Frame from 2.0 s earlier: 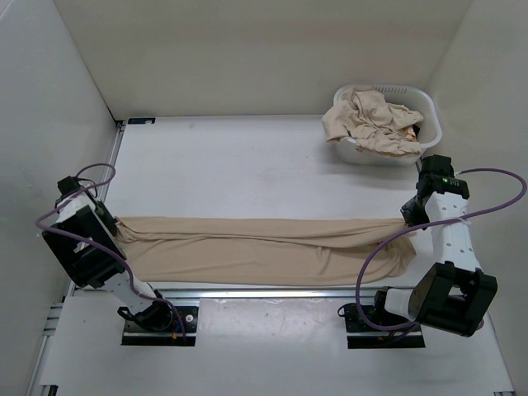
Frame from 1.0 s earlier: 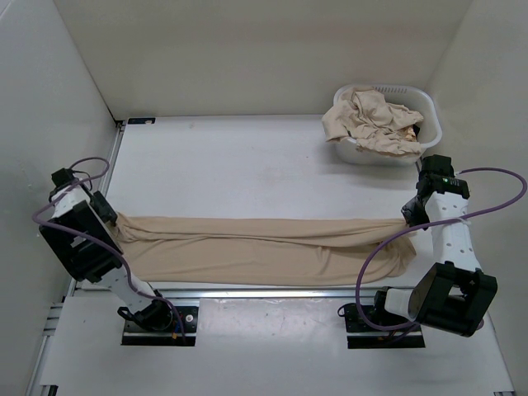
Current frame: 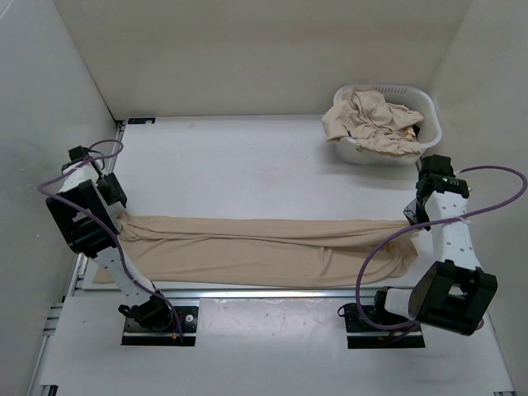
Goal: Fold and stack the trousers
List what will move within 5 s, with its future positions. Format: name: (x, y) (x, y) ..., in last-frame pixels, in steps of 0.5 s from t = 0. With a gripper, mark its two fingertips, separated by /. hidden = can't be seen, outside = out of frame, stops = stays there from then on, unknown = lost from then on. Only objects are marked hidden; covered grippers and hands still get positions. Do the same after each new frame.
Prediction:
beige trousers: (256, 252) (256, 252) (261, 237) (256, 240) (252, 247) (252, 249) (252, 249) (252, 249) (256, 238) (257, 213) (257, 213)
robot's left gripper: (109, 214)/(124, 207) (116, 219)/(116, 219) (84, 185)/(84, 185) (91, 198)/(91, 198) (102, 243)/(102, 243) (91, 250)/(91, 250) (90, 265)/(99, 258) (114, 243)/(128, 237) (126, 234)/(139, 230) (132, 221)/(144, 218) (131, 228)/(145, 224)
robot's right gripper: (416, 226)/(416, 226) (416, 226)/(416, 226) (430, 205)/(430, 205) (425, 211)/(425, 211) (417, 259)/(417, 259) (419, 262)/(419, 262) (410, 263)/(424, 286) (376, 241)/(387, 250) (375, 249)/(376, 249) (371, 207)/(386, 217) (387, 220)/(403, 240)

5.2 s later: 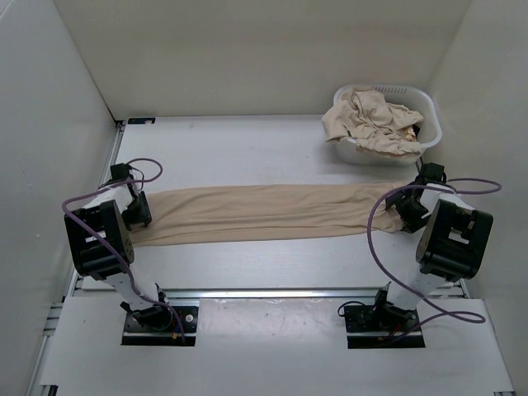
beige trousers: (257, 213) (253, 215) (251, 218) (254, 218) (256, 217) (256, 217) (256, 216) (247, 218) (229, 221) (224, 222) (221, 224)
robot's right gripper: (388, 210)/(402, 229) (395, 211)/(395, 211) (376, 190)/(376, 190) (414, 223)/(414, 223) (413, 197)/(413, 198) (402, 207)/(416, 217) (406, 204)/(406, 204) (395, 188)/(395, 188) (285, 210)/(285, 210) (272, 220)/(273, 220) (228, 238)/(246, 224)

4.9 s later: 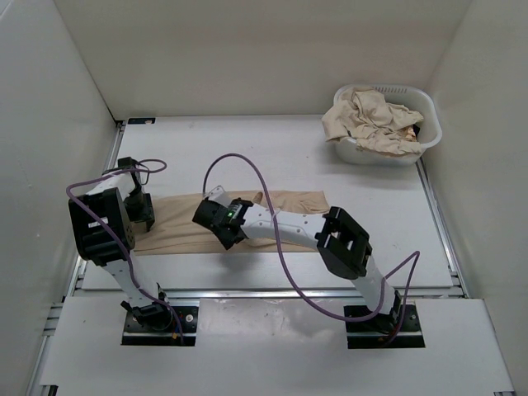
robot's left gripper: (130, 233)/(147, 230) (106, 206)/(128, 202) (222, 168)/(237, 174) (252, 222)/(265, 228) (253, 228)/(253, 228) (237, 244)/(245, 246) (231, 207)/(243, 209) (231, 209)/(243, 210) (234, 216)/(250, 219) (240, 221)/(249, 222) (239, 219)/(250, 220)
robot's right gripper: (234, 237)/(252, 225) (288, 200)/(309, 199) (327, 228)/(346, 236) (323, 240)/(340, 249) (330, 246)/(330, 247) (331, 248)/(331, 248) (330, 233)/(348, 240) (323, 224)/(323, 224) (317, 222)/(325, 227) (318, 230)/(327, 236) (317, 231)/(327, 237)

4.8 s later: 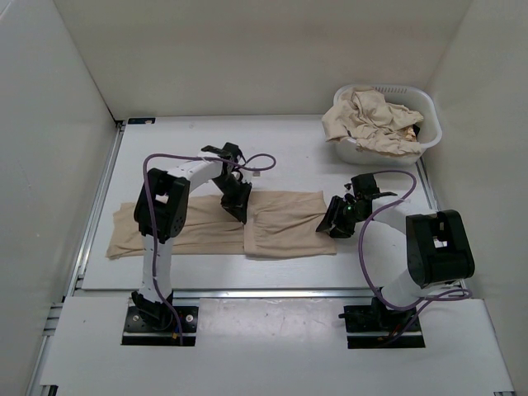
beige trousers: (224, 225) (224, 225) (224, 225) (286, 229) (283, 226) (269, 230) (265, 230) (263, 229) (260, 230) (262, 232) (263, 233)
robot's left gripper: (246, 222)/(246, 222) (233, 219)/(247, 220) (202, 214)/(218, 214) (169, 226)/(187, 223) (206, 230)/(223, 228) (216, 236)/(219, 235) (189, 216)/(204, 215) (214, 236)/(232, 242) (217, 258)/(230, 268) (223, 215)/(237, 221) (223, 218)/(238, 219)
robot's right gripper: (317, 230)/(327, 236) (317, 231)/(327, 237) (317, 229)/(317, 229) (381, 216)/(381, 216) (279, 196)/(279, 196) (249, 222)/(249, 222) (219, 234)/(231, 227) (310, 236)/(326, 241) (316, 251)/(316, 251) (324, 261)/(324, 261) (323, 262)/(324, 262)

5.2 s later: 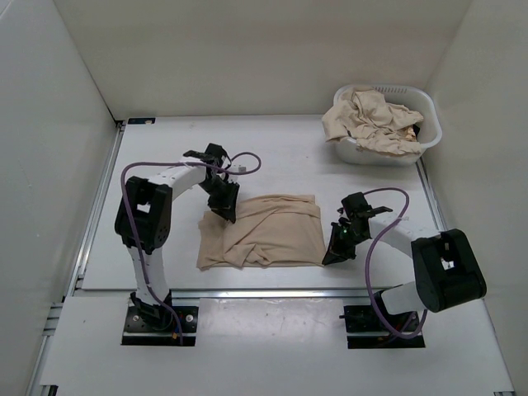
beige trousers: (263, 233) (263, 231) (263, 232) (263, 232) (263, 232) (262, 233) (254, 241) (250, 245) (250, 245) (257, 230) (257, 217)
robot's left gripper: (232, 221)/(235, 221) (223, 195)/(233, 196) (213, 226)/(227, 231) (219, 243)/(234, 248) (232, 248)/(232, 248) (227, 250)/(227, 250) (206, 280)/(206, 280) (193, 249)/(214, 255) (188, 246)/(208, 243) (220, 226)/(220, 226) (214, 201)/(217, 200)
robot's right gripper: (324, 262)/(324, 262) (325, 266)/(326, 266) (323, 264)/(330, 267) (323, 263)/(330, 266) (323, 263)/(330, 266) (326, 264)/(329, 265) (327, 266)/(329, 267) (321, 248)/(335, 252) (302, 216)/(314, 221) (300, 212)/(300, 212) (309, 190)/(310, 191)

